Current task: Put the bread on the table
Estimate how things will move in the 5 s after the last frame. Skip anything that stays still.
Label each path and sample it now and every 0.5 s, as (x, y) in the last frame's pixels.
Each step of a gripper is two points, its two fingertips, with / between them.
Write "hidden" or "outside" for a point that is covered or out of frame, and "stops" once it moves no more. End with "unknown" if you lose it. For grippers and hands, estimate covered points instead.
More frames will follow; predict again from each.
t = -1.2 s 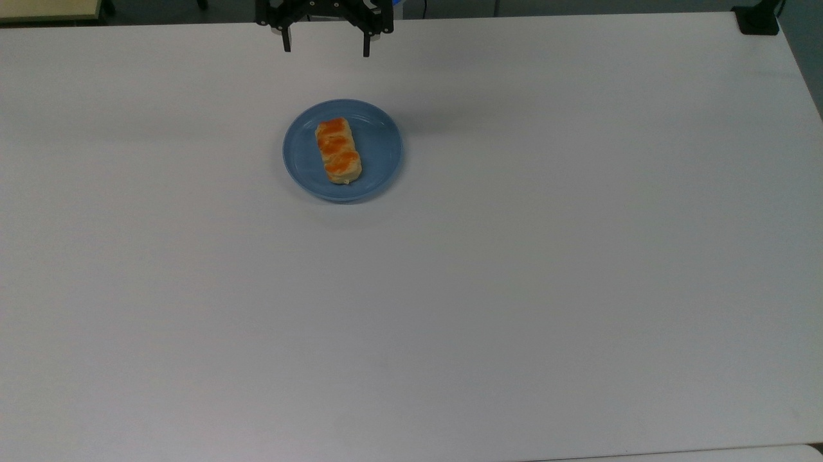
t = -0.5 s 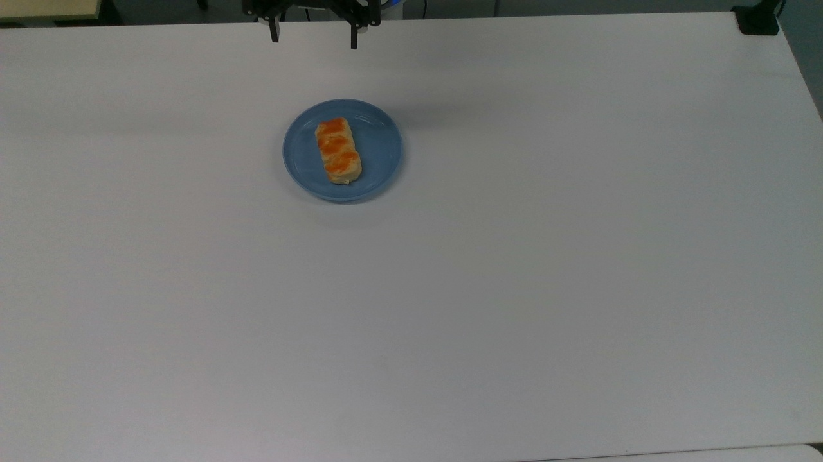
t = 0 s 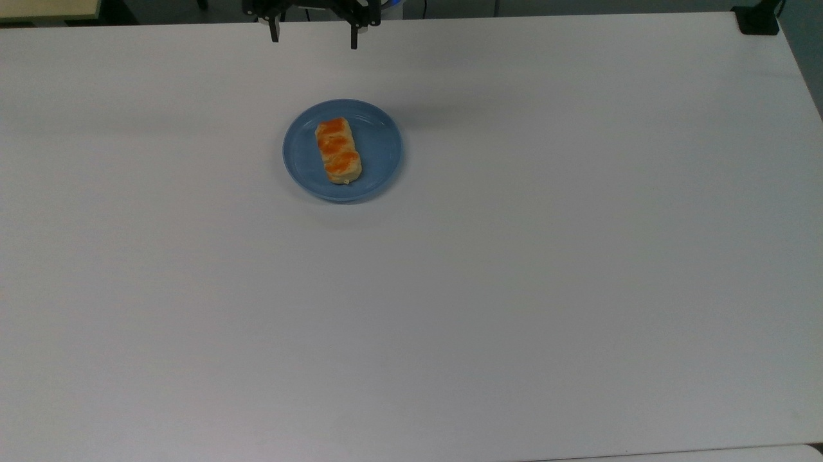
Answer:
golden bread roll: (338, 151) (338, 151) (338, 151) (338, 151) (336, 151) (335, 150) (366, 145) (433, 140) (498, 142) (498, 150) (498, 150)
gripper: (283, 46)/(352, 46) (287, 47)/(356, 46) (293, 49)/(362, 44) (303, 69)/(368, 64) (328, 165)/(381, 158) (337, 167)/(377, 160) (357, 157)/(379, 153) (450, 136)/(474, 133) (506, 144)/(538, 139) (494, 142)/(548, 135) (396, 88)/(461, 86)

